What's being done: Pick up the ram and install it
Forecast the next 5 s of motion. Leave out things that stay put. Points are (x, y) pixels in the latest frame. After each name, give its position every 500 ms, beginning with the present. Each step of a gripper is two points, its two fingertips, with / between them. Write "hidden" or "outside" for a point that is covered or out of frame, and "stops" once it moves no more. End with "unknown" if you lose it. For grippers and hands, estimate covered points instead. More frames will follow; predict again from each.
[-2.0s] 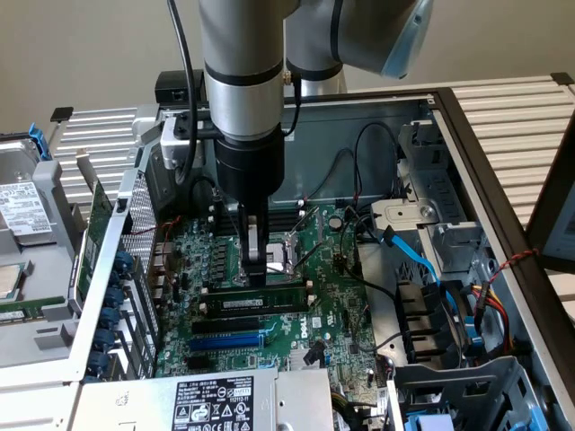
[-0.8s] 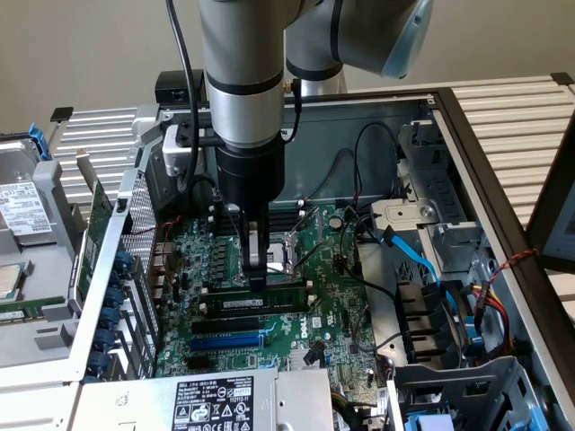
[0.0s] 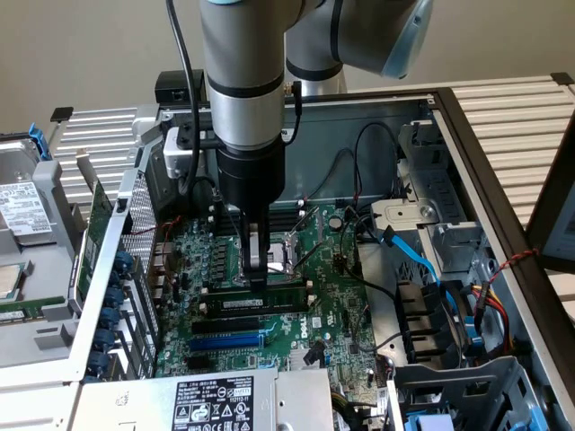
black robot gripper: (258, 293)/(258, 288) (258, 293)/(258, 289) (258, 293)/(258, 289) (258, 294)/(258, 289) (258, 294)/(258, 290) (259, 295)/(259, 291) (259, 296)/(259, 291) (259, 296)/(259, 292) (258, 286)/(258, 281) (257, 279)/(257, 275) (257, 279)/(257, 274)

